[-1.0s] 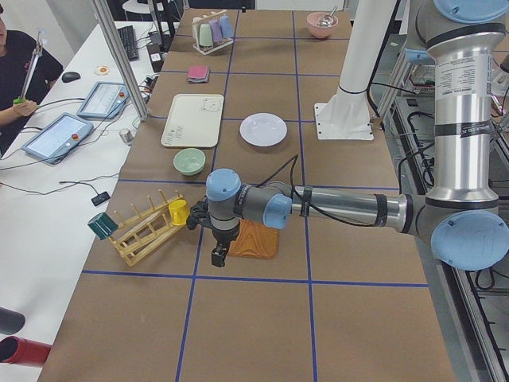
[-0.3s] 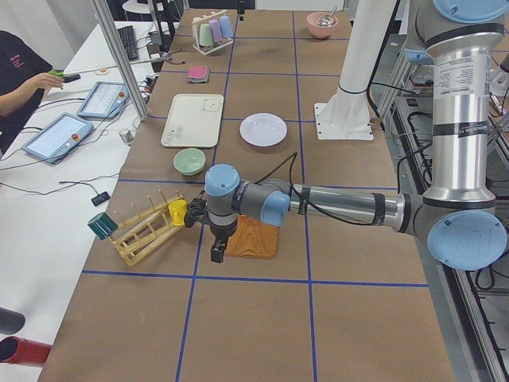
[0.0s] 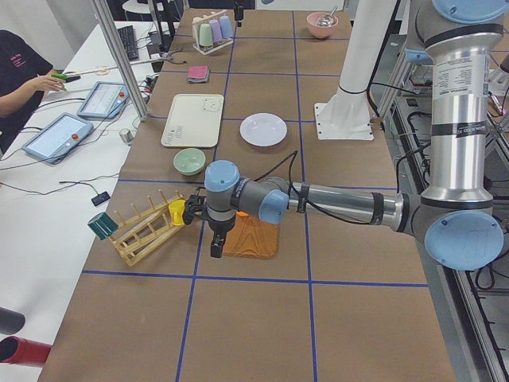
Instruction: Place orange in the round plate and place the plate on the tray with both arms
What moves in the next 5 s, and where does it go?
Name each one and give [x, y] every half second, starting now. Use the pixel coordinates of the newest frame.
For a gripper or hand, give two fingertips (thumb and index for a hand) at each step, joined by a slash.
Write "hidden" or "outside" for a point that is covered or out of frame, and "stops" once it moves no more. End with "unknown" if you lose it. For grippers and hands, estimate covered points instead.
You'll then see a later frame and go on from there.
orange: [243, 206] [243, 206] [243, 206] [243, 206] [243, 206] [243, 206] [243, 206] [247, 181] [252, 154] [256, 128] [259, 131]
left gripper: [216, 257]/[217, 253] [219, 243]/[220, 238] [226, 231]/[227, 226] [233, 218]/[234, 213] [239, 213]/[239, 206] [242, 213]/[242, 205] [245, 213]/[244, 203] [250, 188]/[248, 178] [255, 160]/[252, 151] [260, 134]/[255, 125] [262, 134]/[258, 126]
right gripper: [239, 27]/[239, 24] [240, 41]/[241, 38] [245, 56]/[246, 53] [249, 71]/[250, 68] [252, 79]/[253, 76] [254, 81]/[254, 78] [255, 83]/[256, 80] [257, 92]/[258, 88] [259, 100]/[259, 96] [261, 109]/[261, 104] [261, 112]/[261, 107]
person's right hand: [59, 79]/[65, 83] [36, 87]/[40, 93] outside outside outside outside outside outside outside outside outside

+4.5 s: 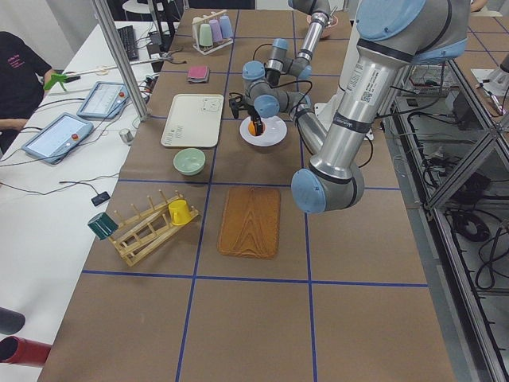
orange: [256, 128] [259, 131] [262, 134] [264, 137] [250, 130] [234, 121] [205, 113] [196, 112] [193, 111] [195, 110] [195, 106]
round white plate: [263, 129] [263, 130] [263, 131] [262, 131] [252, 125] [239, 116] [214, 108] [205, 108] stops
left gripper: [260, 134]/[255, 125] [262, 134]/[258, 126] [264, 134]/[260, 128] [266, 134]/[262, 129] [257, 136]/[255, 131] [246, 139]/[246, 135] [239, 148]/[240, 144] [236, 154]/[237, 149] [234, 157]/[236, 152] [233, 158]/[235, 153] [227, 174]/[230, 170]
right gripper: [261, 109]/[261, 104] [261, 112]/[261, 107] [262, 114]/[262, 110] [262, 116]/[262, 113] [255, 110]/[254, 107] [245, 102]/[245, 99] [226, 96]/[225, 92] [219, 96]/[218, 93] [216, 93]/[214, 90] [216, 88]/[214, 84] [213, 63]/[212, 60]

